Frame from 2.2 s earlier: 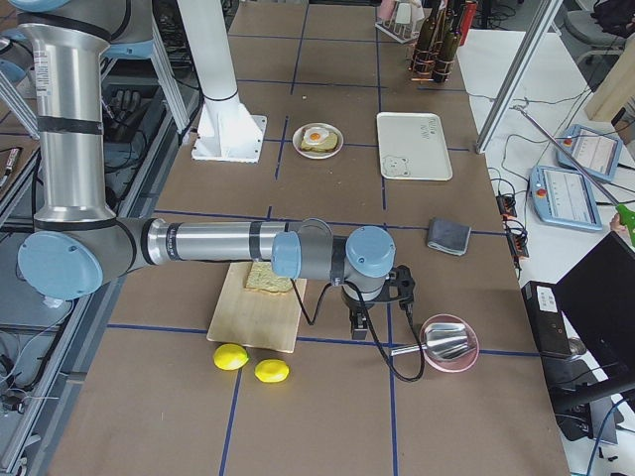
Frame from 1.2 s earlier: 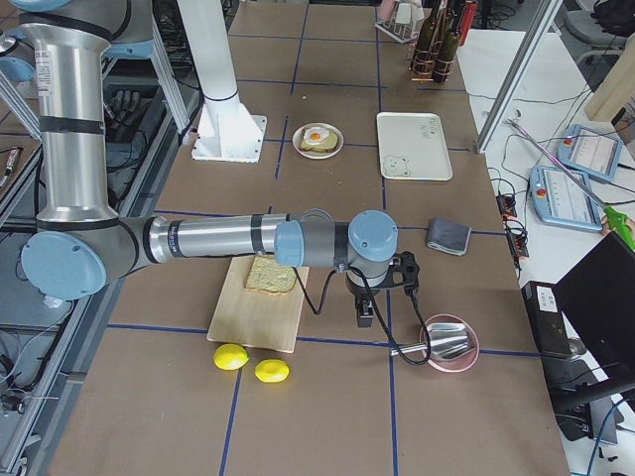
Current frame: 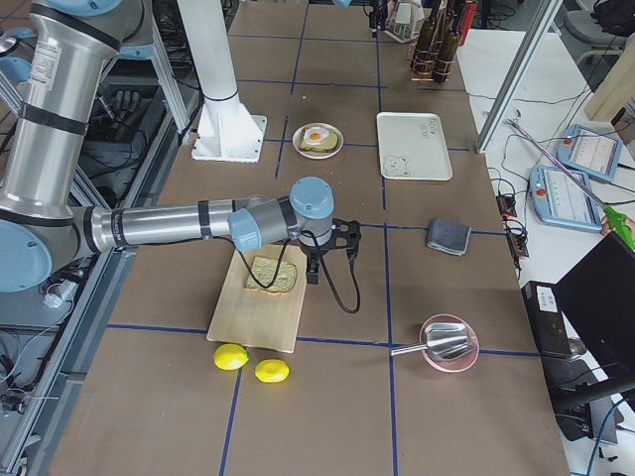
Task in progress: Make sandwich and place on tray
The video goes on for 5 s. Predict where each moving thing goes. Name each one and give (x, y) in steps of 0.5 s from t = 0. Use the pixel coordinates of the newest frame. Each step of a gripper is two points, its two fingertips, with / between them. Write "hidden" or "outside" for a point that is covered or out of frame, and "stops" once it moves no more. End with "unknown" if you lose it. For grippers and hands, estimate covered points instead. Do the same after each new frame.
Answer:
loose bread slice: (271, 275) (271, 275) (271, 275) (271, 275) (271, 275) (271, 275) (272, 273) (274, 269) (278, 259) (298, 215) (322, 167)
robot's left gripper: (380, 31)/(373, 38) (376, 41)/(371, 46) (375, 45)/(369, 50) stops
robot's right gripper: (319, 247)/(316, 278) (295, 250)/(290, 279) (279, 266)/(274, 294) (273, 274)/(269, 298) (271, 279)/(268, 296) (269, 282)/(266, 295) (267, 284)/(264, 298) (266, 289)/(266, 293) (272, 272)/(272, 276) (295, 229)/(295, 231) (333, 172)/(332, 174)

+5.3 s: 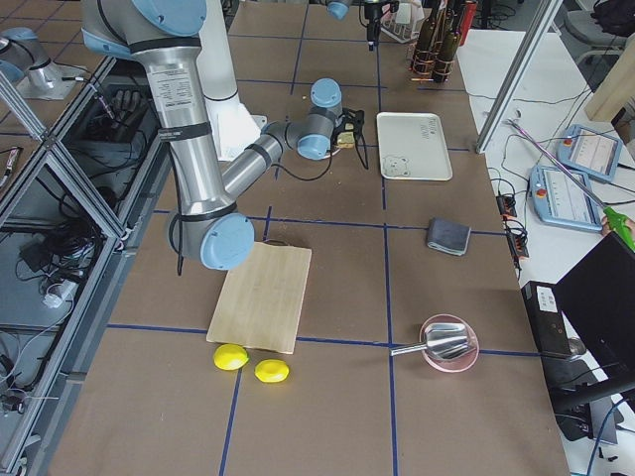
loose bread slice: (338, 136) (330, 135) (322, 135) (319, 135) (318, 136) (317, 136) (317, 136) (317, 136) (317, 136) (323, 129) (337, 123)
round white plate: (317, 141) (317, 141) (317, 141) (317, 141) (317, 141) (317, 141) (317, 141) (317, 141) (317, 141) (322, 136) (334, 131)
bread slice with fried egg: hidden hidden (319, 140) (319, 140) (319, 140) (319, 140) (319, 140) (319, 140) (319, 140) (323, 135) (335, 130)
robot's left gripper: (374, 47)/(370, 51) (370, 52)/(367, 56) (369, 54)/(365, 58) (367, 63)/(364, 67) (353, 88)/(352, 92) (332, 108)/(331, 111) (318, 120)/(317, 122) (315, 124)/(314, 126) (315, 128)/(315, 129) (317, 126)/(317, 126) (330, 118)/(330, 118)
robot's right gripper: (334, 143)/(334, 145) (319, 133)/(318, 134) (316, 138)/(316, 140) (318, 135)/(317, 142) (332, 126)/(327, 145) (345, 143)/(342, 163) (347, 157)/(347, 178) (349, 161)/(349, 183) (348, 163)/(348, 185) (346, 175)/(348, 197) (342, 209)/(347, 232)

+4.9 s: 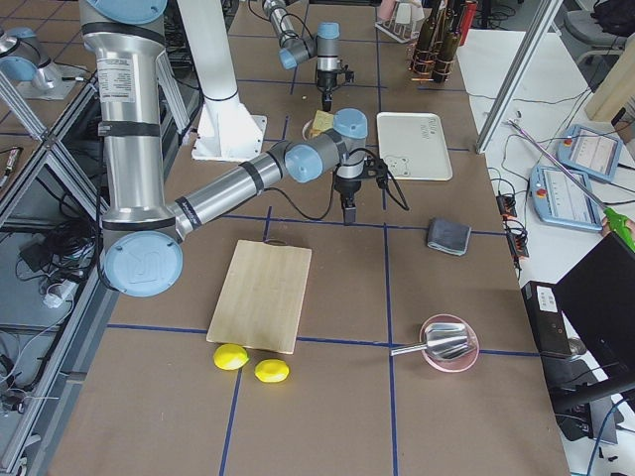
loose bread slice: (328, 124) (366, 121) (387, 122) (405, 124) (418, 127) (419, 129) stops
round white plate: (326, 132) (363, 129) (385, 131) (403, 133) (417, 135) stops
bread slice with fried egg: (327, 131) (364, 128) (385, 130) (403, 132) (417, 135) (417, 137) stops
robot's left gripper: (325, 120)/(325, 121) (352, 116)/(352, 116) (376, 120)/(377, 121) (390, 125)/(391, 125) (394, 127)/(395, 127) (386, 118)/(398, 119) (375, 88)/(384, 93) (377, 53)/(378, 64) (387, 16)/(381, 28) outside/(375, 5) outside/(368, 0)
robot's right gripper: (343, 202)/(347, 225) (339, 238)/(346, 264) (339, 273)/(346, 303) (343, 284)/(348, 316) (346, 286)/(351, 318) (347, 286)/(352, 319) (346, 288)/(351, 321) (347, 291)/(352, 324) (348, 294)/(352, 328) (350, 300)/(352, 335) (351, 298)/(353, 333)

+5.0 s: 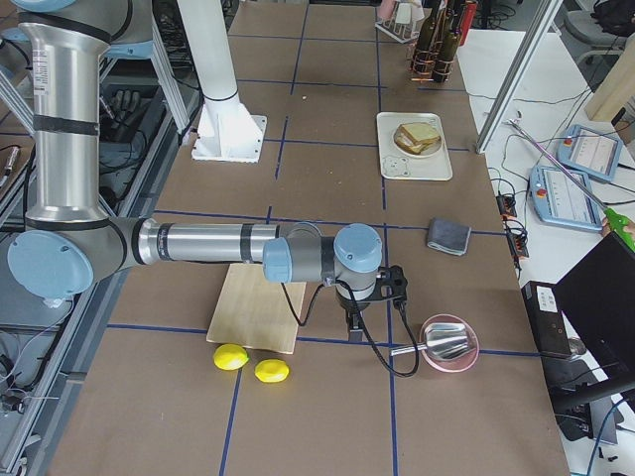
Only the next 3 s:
robot's left gripper: outside outside outside stops
robot's right gripper: (351, 298)/(353, 333) (349, 298)/(351, 333) (348, 295)/(349, 330) (347, 295)/(348, 330) (345, 297)/(346, 332) (340, 305)/(337, 341) (340, 310)/(338, 346)

